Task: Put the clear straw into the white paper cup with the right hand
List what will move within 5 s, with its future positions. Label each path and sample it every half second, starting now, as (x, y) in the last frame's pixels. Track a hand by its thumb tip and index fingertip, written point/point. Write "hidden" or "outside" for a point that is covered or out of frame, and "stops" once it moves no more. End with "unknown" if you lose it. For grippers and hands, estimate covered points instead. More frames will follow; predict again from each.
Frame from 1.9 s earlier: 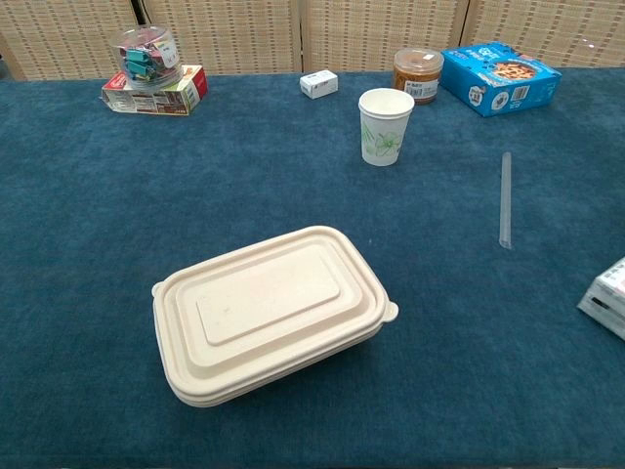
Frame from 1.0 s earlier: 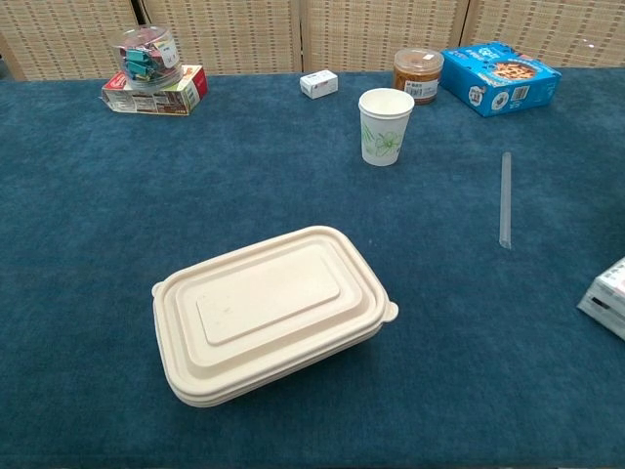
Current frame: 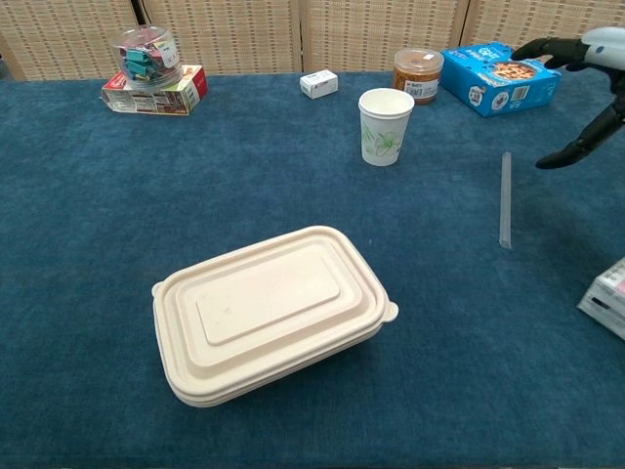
clear plastic straw: (506, 200) (506, 200) (506, 200) (512, 201) (551, 204) (567, 201) (570, 200) (570, 200) (569, 201) (564, 205) (553, 215)
five-fingered robot hand: (537, 164)/(512, 57) (490, 193)/(466, 93) (485, 221)/(457, 124) (498, 235)/(465, 141) (553, 232)/(509, 139) (562, 183)/(533, 86) (582, 144)/(572, 49) (570, 152)/(568, 62) (551, 166)/(542, 80) (533, 178)/(513, 92) (502, 181)/(481, 99)

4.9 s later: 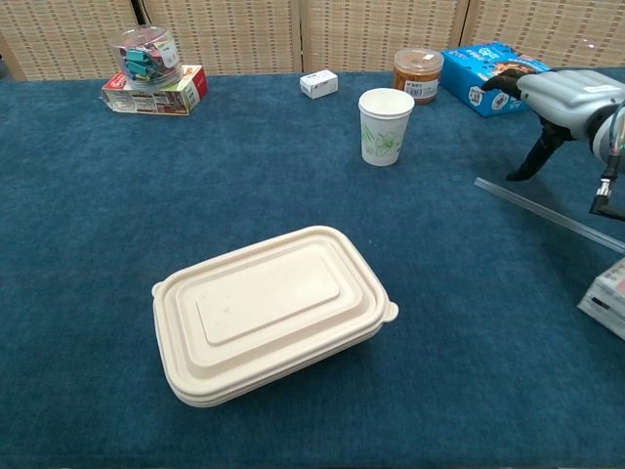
clear plastic straw: (553, 215) (553, 215) (553, 215) (553, 215) (553, 215) (555, 215) (557, 213) (556, 191) (541, 157) (521, 109) (480, 34)
five-fingered robot hand: (506, 178)/(481, 88) (486, 192)/(478, 146) (501, 197)/(499, 156) (507, 201)/(508, 166) (507, 202)/(509, 175) (509, 196)/(510, 180) (512, 194)/(513, 182) (513, 187)/(513, 176) (501, 153)/(500, 143) (483, 100)/(482, 91) (457, 14)/(453, 6)

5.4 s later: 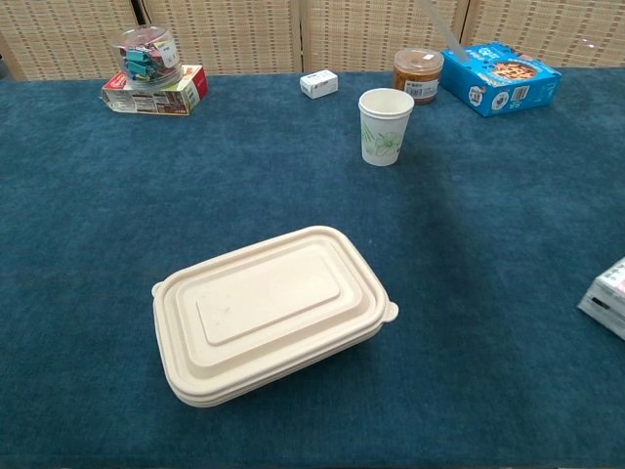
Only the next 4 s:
clear plastic straw: (429, 8) (373, 2) (356, 22) (356, 42) (366, 59) (370, 79) (359, 94) stops
five-fingered robot hand: outside outside (339, 0)/(340, 0) (339, 0)/(340, 0) (348, 9)/(348, 6) (360, 30)/(355, 23) (366, 53)/(364, 38) (406, 11)/(418, 6) (505, 48)/(516, 0)

